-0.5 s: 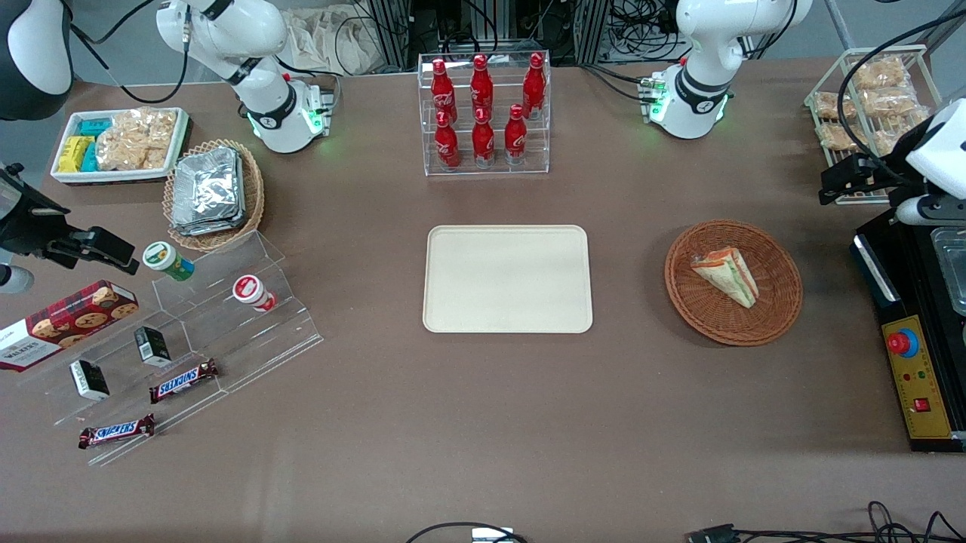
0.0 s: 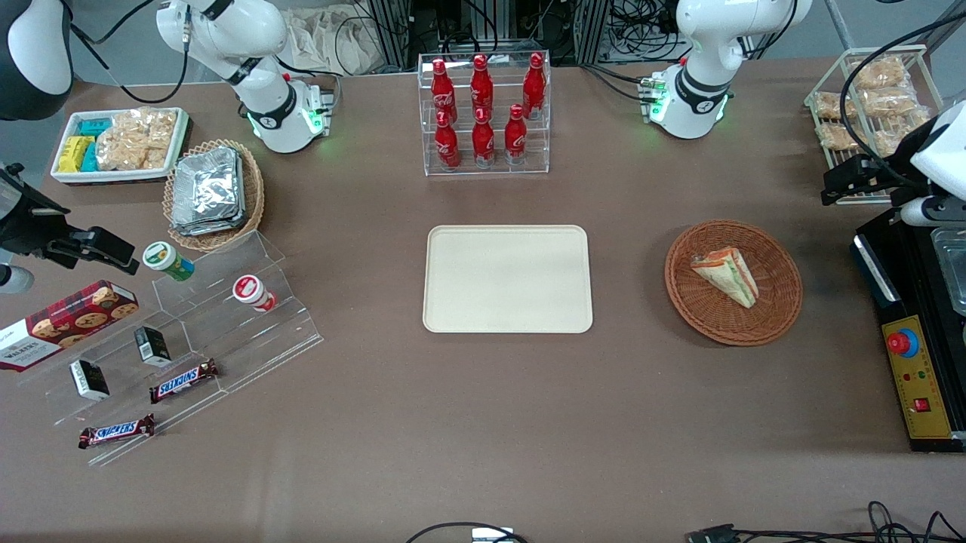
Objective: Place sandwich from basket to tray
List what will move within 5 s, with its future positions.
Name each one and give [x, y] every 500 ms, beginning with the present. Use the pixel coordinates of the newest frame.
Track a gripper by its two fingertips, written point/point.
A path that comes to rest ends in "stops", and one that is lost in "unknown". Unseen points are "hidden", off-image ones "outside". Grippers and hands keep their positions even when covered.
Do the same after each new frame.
wrapped triangular sandwich: [727, 275] [727, 275] [727, 275] [727, 275] [727, 275] [727, 275] [727, 275] [729, 267] [714, 252] [656, 259] [608, 270]
gripper: [825, 200]/[889, 200] [802, 222]/[858, 215] [764, 245]/[807, 227] [746, 260]/[781, 237] [729, 266]/[760, 244] [720, 273]/[749, 251] [710, 273]/[733, 258] [716, 259]/[728, 253] [716, 224]/[726, 224] [664, 226]/[674, 227] [601, 242]/[610, 243]

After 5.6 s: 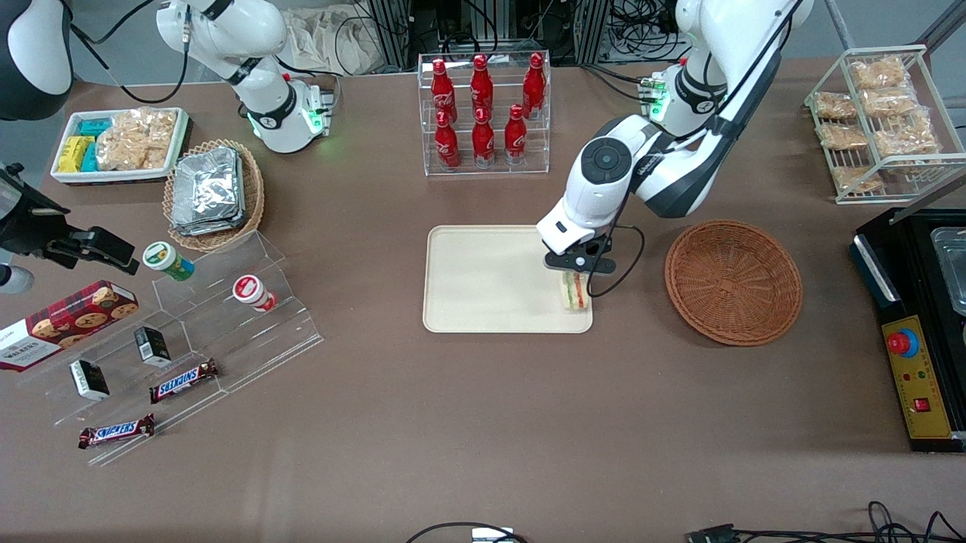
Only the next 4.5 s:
wrapped triangular sandwich: [575, 282] [556, 278] stops
gripper: [567, 257]/[575, 258] [552, 254]/[560, 256] [549, 258]/[557, 260] [539, 261]/[564, 265] [542, 279]/[583, 280] [594, 307]/[642, 297] [632, 312]/[683, 297] [697, 302]/[753, 292] [775, 265]/[837, 262] [825, 205]/[892, 206]

